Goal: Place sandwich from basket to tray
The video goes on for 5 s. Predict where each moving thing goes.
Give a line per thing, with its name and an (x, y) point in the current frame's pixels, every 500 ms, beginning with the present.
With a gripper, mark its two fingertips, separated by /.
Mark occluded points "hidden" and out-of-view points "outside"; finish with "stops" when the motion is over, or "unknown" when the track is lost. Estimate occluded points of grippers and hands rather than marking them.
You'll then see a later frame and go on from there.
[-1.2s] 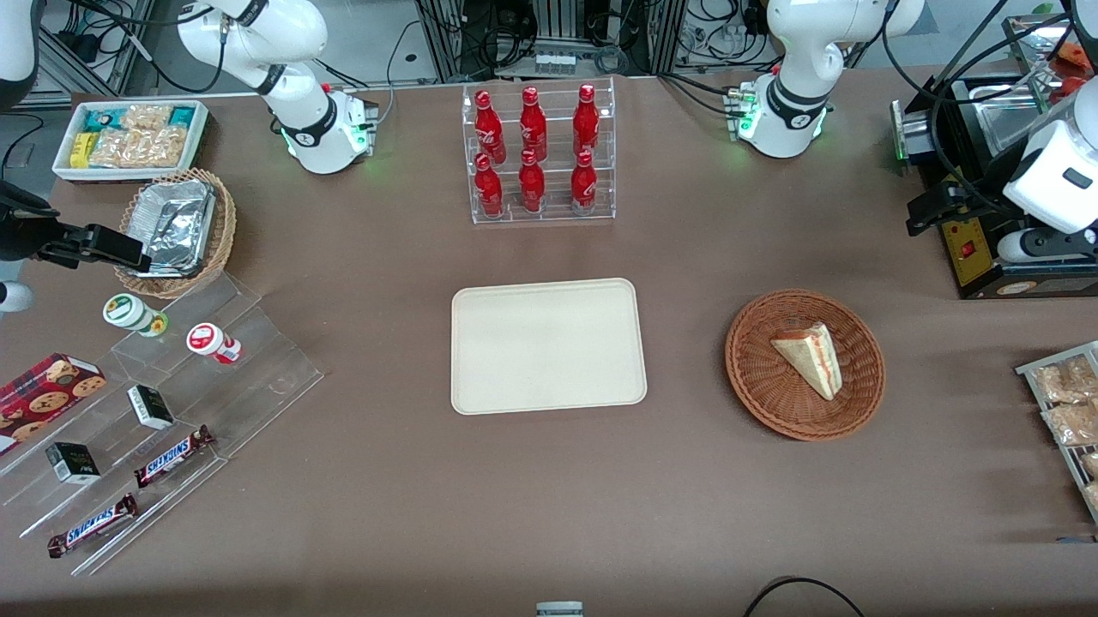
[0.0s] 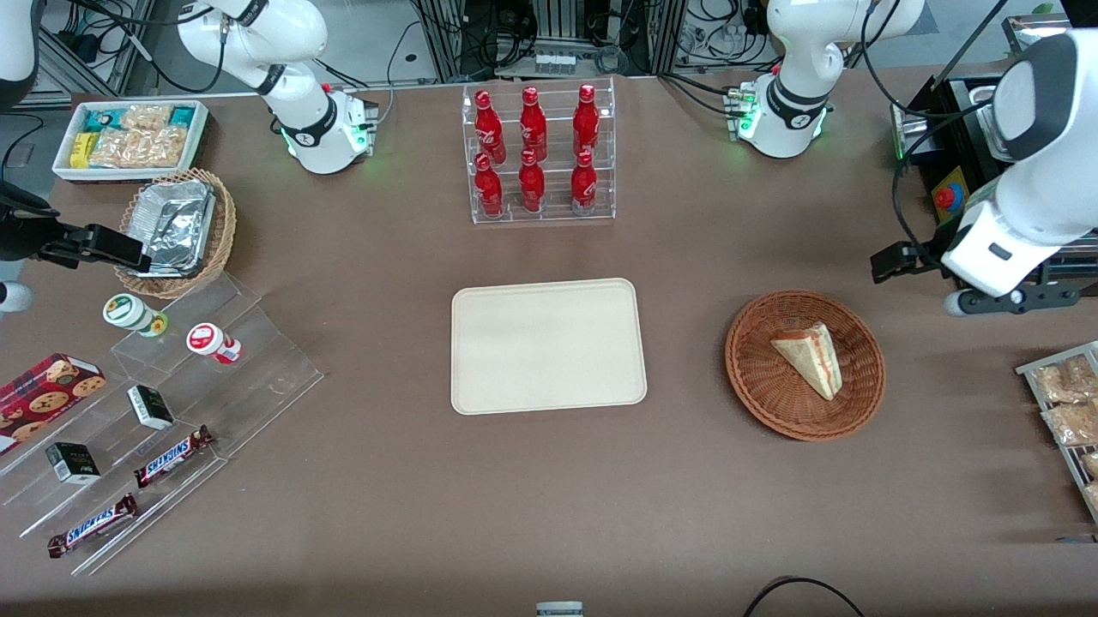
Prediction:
triangular sandwich: (812, 358) (812, 358) (812, 358) (812, 358) (812, 358) (812, 358) (812, 358) (810, 358) (784, 355) (712, 351) (632, 346)
gripper: (877, 278)/(939, 272) (845, 304)/(901, 299) (829, 319)/(879, 309) (826, 347)/(861, 318) (820, 355)/(851, 324) (798, 361)/(828, 330) (796, 360)/(822, 333) (804, 352)/(811, 344) (788, 342)/(796, 337) (706, 335)/(713, 332) (609, 318)/(617, 316)

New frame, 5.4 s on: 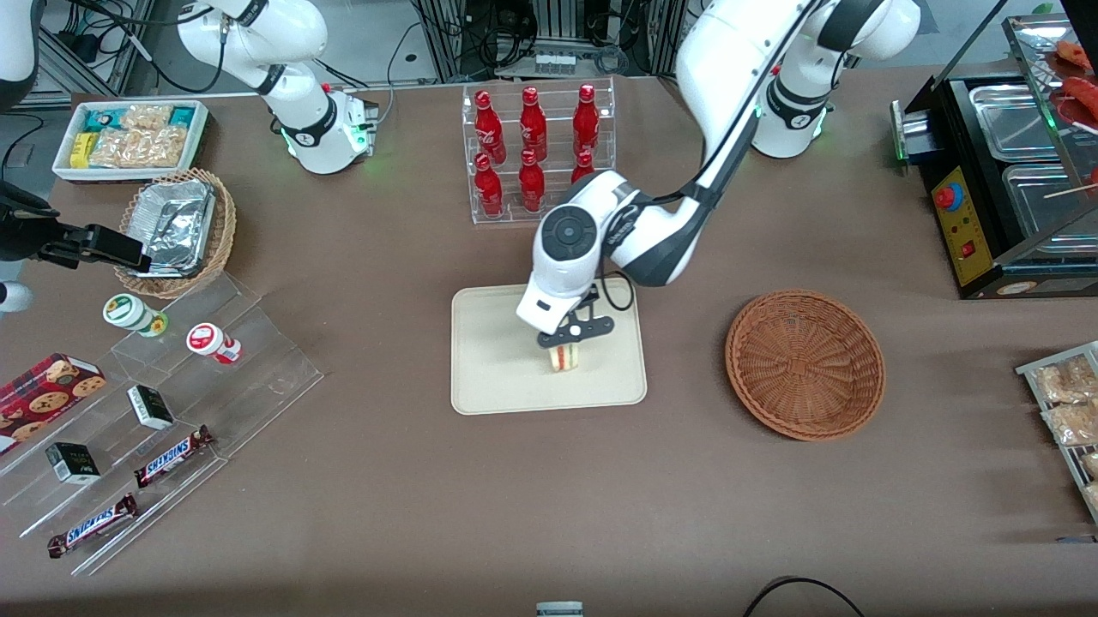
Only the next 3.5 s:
gripper: (555, 316)/(563, 314) (541, 331)/(548, 329) (539, 326)/(547, 324) (520, 334)/(558, 322) (525, 325)/(575, 312) (633, 341)/(690, 330) (768, 324)/(828, 323) (848, 263)/(915, 264)

